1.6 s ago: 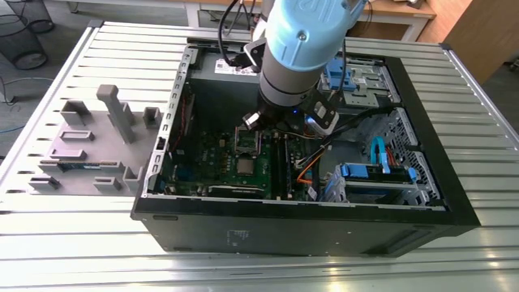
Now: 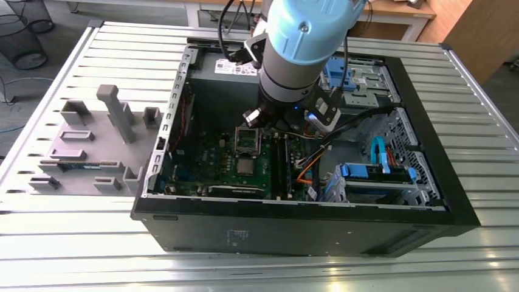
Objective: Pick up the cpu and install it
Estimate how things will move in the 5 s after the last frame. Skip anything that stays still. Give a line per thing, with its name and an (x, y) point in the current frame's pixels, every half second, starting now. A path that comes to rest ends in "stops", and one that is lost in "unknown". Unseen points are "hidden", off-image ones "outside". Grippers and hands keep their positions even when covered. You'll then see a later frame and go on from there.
black open computer case: (297, 152) (301, 156) (304, 160) (307, 163) stops

